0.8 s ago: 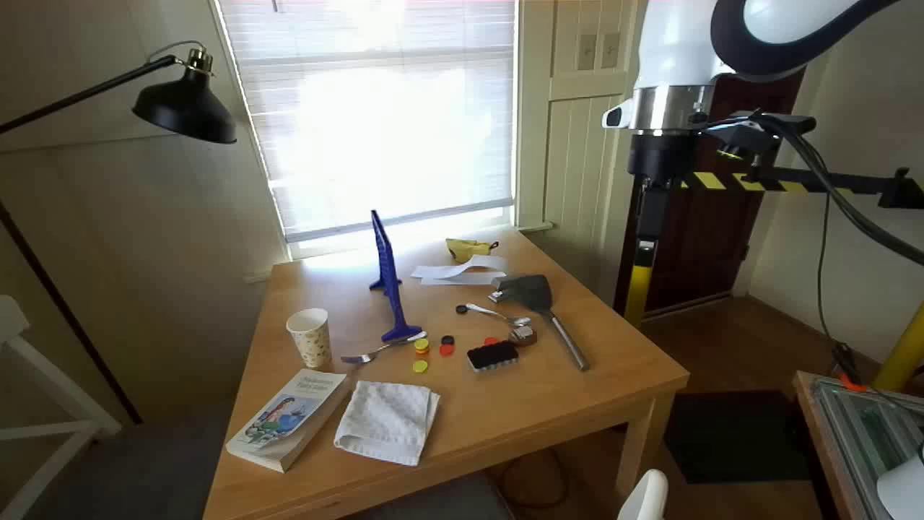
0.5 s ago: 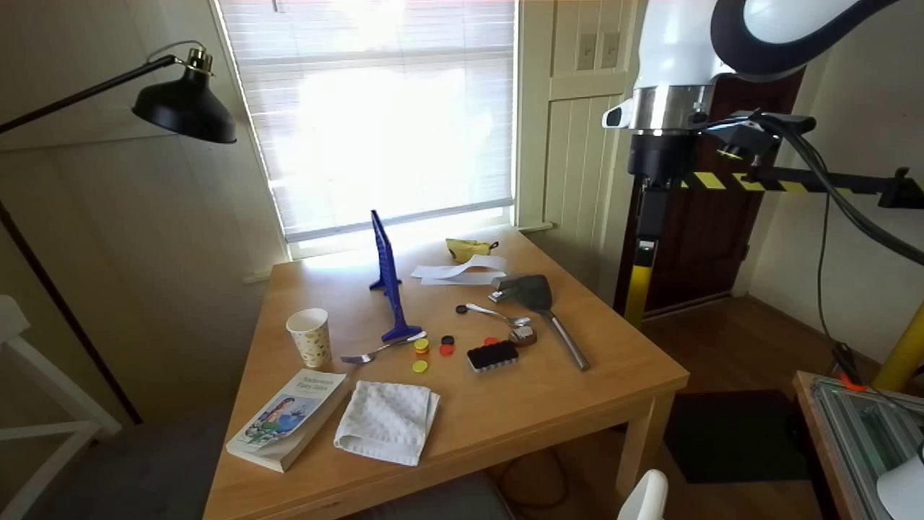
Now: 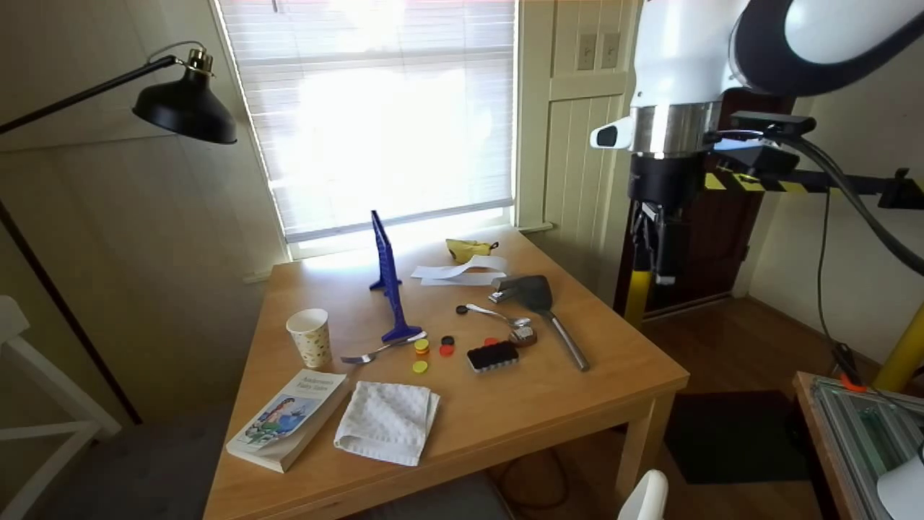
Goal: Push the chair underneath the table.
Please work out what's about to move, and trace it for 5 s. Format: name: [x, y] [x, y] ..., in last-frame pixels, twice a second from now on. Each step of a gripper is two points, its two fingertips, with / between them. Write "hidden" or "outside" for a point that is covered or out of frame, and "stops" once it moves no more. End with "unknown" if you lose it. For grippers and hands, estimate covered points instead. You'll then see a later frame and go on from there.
gripper: [641, 269]/[656, 296] [645, 330]/[694, 383] [633, 374]/[698, 445] [623, 408]/[700, 486] outside outside outside outside outside outside outside

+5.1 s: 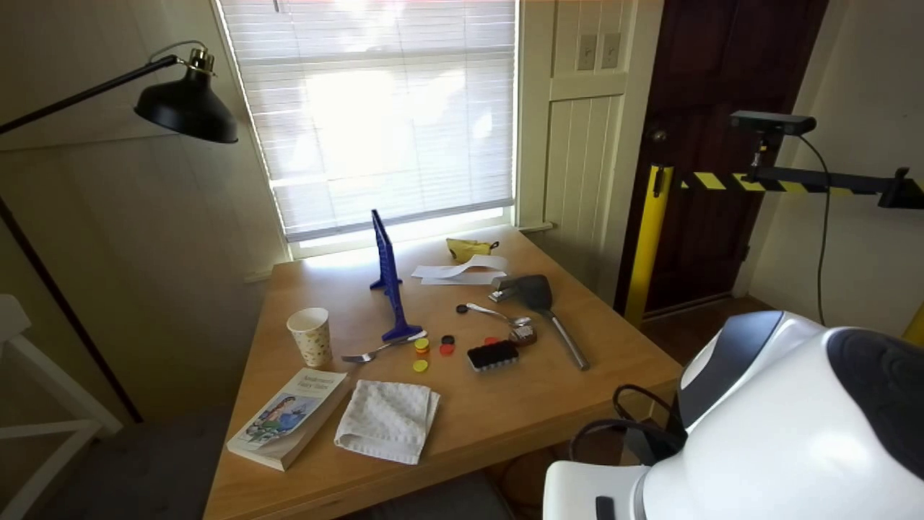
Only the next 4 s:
white wooden chair: [534, 511] [500, 511] [475, 510] [452, 506] [439, 497] [435, 491] stops
gripper: outside outside [482, 508]/outside [466, 471]/[473, 490] [463, 451]/[468, 468] [459, 442]/[465, 461] [449, 400]/[454, 455] [448, 365]/[454, 444] [569, 273]/[582, 330]

